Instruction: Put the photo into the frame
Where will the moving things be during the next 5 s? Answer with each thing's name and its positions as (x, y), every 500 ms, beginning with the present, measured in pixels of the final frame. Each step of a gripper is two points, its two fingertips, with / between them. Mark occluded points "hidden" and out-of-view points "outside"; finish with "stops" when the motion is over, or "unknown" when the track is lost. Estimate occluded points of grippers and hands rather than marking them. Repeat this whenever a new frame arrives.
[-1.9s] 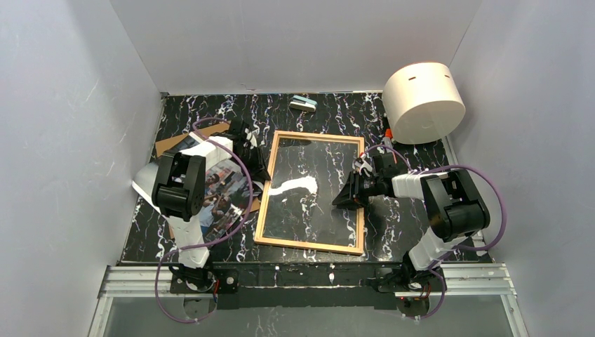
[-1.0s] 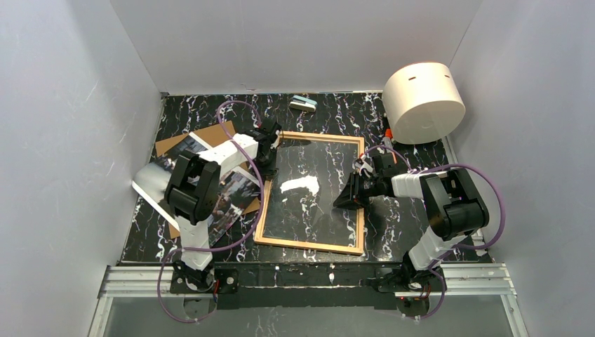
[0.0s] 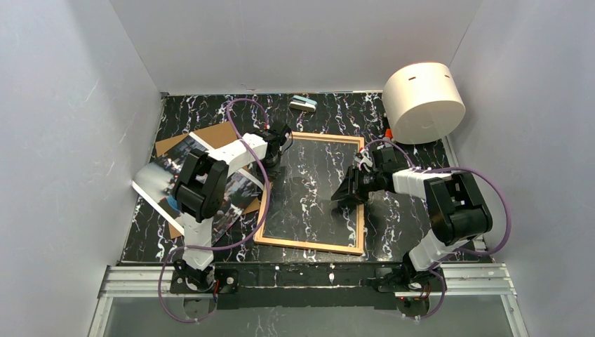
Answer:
wooden picture frame: (314, 191) (314, 191) (314, 191) (314, 191) (314, 191) (313, 184) (319, 180) stops
clear glazing sheet: (313, 190) (314, 189) (314, 190) (314, 190) (314, 191) (313, 184) (319, 180) stops
robot's left gripper: (264, 181)/(268, 182) (263, 182)/(267, 182) (264, 182)/(268, 182) (265, 180)/(269, 180) (260, 177)/(275, 178) (267, 174)/(280, 170) (272, 172)/(288, 166) (254, 164)/(274, 158) (212, 183)/(227, 176) (211, 207)/(223, 201) (212, 207)/(223, 202)
robot's right gripper: (331, 198)/(337, 202) (337, 186)/(346, 191) (363, 175)/(376, 182) (352, 190)/(366, 197) (351, 187)/(364, 193) (349, 171)/(361, 178) (357, 159)/(370, 166) (348, 133)/(359, 139) (272, 142)/(282, 144) (247, 168)/(257, 168) (245, 174)/(255, 173)

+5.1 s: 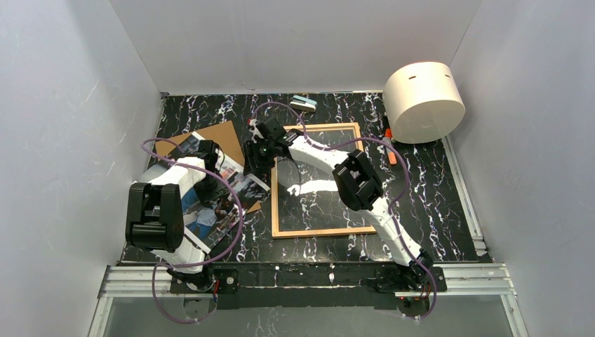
photo print with white back: (201, 188) (203, 186) (203, 186) (203, 186) (209, 175) (216, 162) (216, 172) (215, 181) (217, 175) (231, 159) (280, 123)
robot's left gripper: (212, 207)/(223, 202) (213, 207)/(224, 202) (214, 207)/(224, 202) (216, 206)/(224, 201) (210, 193)/(220, 188) (202, 158)/(226, 143) (220, 138)/(239, 118) (228, 149)/(240, 137) (229, 143)/(230, 142) (237, 129)/(238, 128) (284, 104)/(285, 103)
robot's right gripper: (244, 175)/(254, 173) (242, 182)/(251, 181) (242, 180)/(249, 182) (243, 181)/(246, 183) (247, 183)/(247, 183) (248, 166)/(248, 166) (255, 176)/(255, 176) (255, 182)/(255, 182) (252, 174)/(253, 174) (272, 143)/(287, 140) (336, 113)/(353, 120)

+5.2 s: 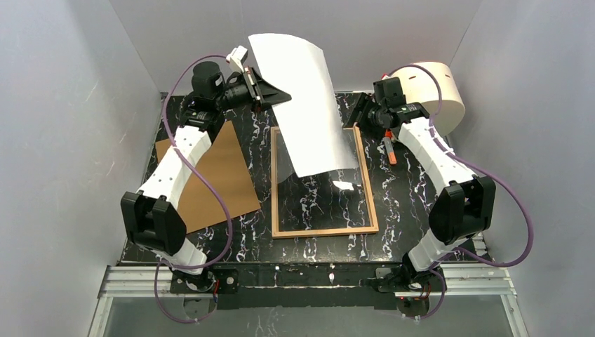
photo print with white back: (304, 106) (310, 130) (316, 155) (320, 175) stops
robot's left gripper: (290, 96)/(290, 95) (285, 157)/(286, 156) (284, 165)/(285, 164) (294, 164)/(296, 163) (292, 173)/(300, 166) (277, 173)/(297, 163) (266, 168)/(287, 162) (262, 180)/(282, 174) (267, 181)/(285, 175) (241, 168)/(263, 160) (167, 182)/(190, 167)
robot's right gripper: (344, 126)/(361, 134) (351, 141)/(367, 149) (354, 146)/(369, 155) (356, 154)/(371, 163) (356, 156)/(371, 164) (356, 159)/(371, 168) (346, 158)/(358, 165) (350, 174)/(364, 180) (350, 185)/(364, 191) (337, 169)/(351, 175) (272, 165)/(287, 168)

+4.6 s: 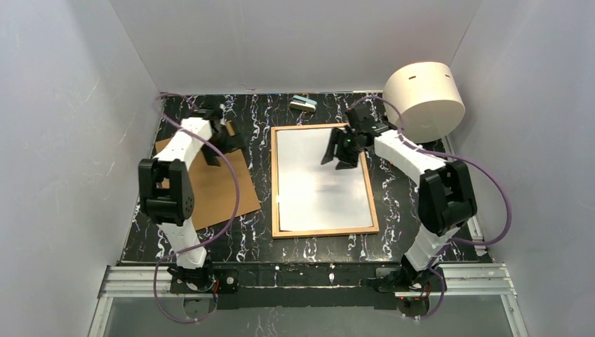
brown backing board: (205, 177) (205, 177) (205, 177) (205, 177) (204, 176) (205, 174) (206, 174) (211, 173) (216, 172) (221, 171) (239, 170)
robot's left gripper: (220, 165)/(243, 154) (164, 193)/(187, 178) (161, 214)/(181, 196) (164, 218)/(182, 198) (163, 214)/(176, 189) (162, 208)/(175, 184) (153, 207)/(167, 183) (159, 208)/(169, 183) (163, 206)/(170, 183) (179, 204)/(182, 184) (197, 203)/(203, 184)
robot's right gripper: (322, 163)/(336, 168) (259, 170)/(274, 172) (237, 187)/(253, 188) (241, 184)/(258, 184) (241, 184)/(258, 185) (241, 184)/(257, 185) (241, 184)/(258, 185) (236, 186)/(252, 188) (236, 190)/(250, 193) (249, 181)/(263, 186) (272, 184)/(284, 188)

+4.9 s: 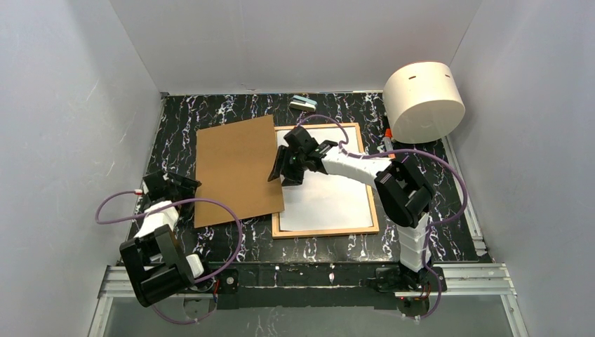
brown backing board: (237, 170) (248, 170) (250, 169) (250, 169) (247, 167) (241, 164) (247, 159) (256, 124) (273, 88) (281, 83) (278, 85)
robot's left gripper: (195, 203)/(201, 184) (204, 201)/(211, 182) (207, 201)/(215, 182) (207, 202)/(216, 183) (206, 202)/(216, 184) (205, 208)/(216, 189) (195, 196)/(208, 177) (204, 121)/(222, 103) (272, 80)/(293, 71) (279, 67)/(303, 58) (273, 82)/(290, 72)
robot's right gripper: (268, 180)/(281, 184) (280, 184)/(292, 189) (282, 167)/(297, 172) (279, 168)/(292, 171) (280, 164)/(285, 166) (266, 158)/(268, 159) (268, 161)/(268, 161) (280, 130)/(280, 130) (296, 100)/(296, 100) (293, 97)/(293, 97) (287, 98)/(287, 98)

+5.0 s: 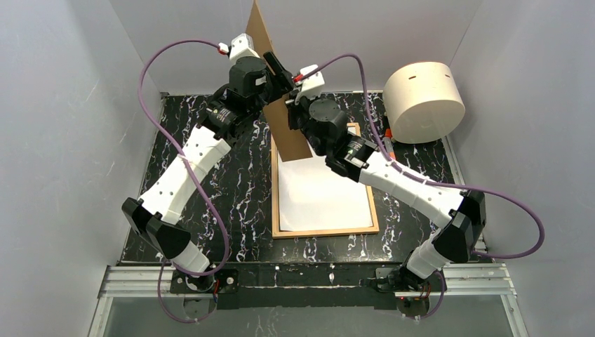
brown backing board: (278, 86) (268, 93) (260, 93) (263, 87) (285, 75) (304, 67) (308, 78) (308, 94) (308, 110) (313, 130) (318, 150)
robot's left gripper: (273, 82)/(289, 73) (267, 83)/(276, 78) (266, 89)/(268, 88) (258, 75)/(260, 74) (261, 55)/(262, 54) (268, 45)/(269, 43) (269, 47)/(269, 46) (265, 60)/(265, 57) (254, 114)/(265, 97) (249, 153)/(263, 138) (259, 177)/(272, 166)
robot's right gripper: (287, 99)/(287, 99) (280, 107)/(280, 107) (273, 111)/(275, 110) (253, 129)/(277, 104) (311, 78)/(333, 74) (352, 75)/(360, 87) (352, 76)/(351, 81) (352, 84)/(352, 84) (348, 111)/(348, 111) (350, 144)/(350, 144) (350, 155)/(350, 155)

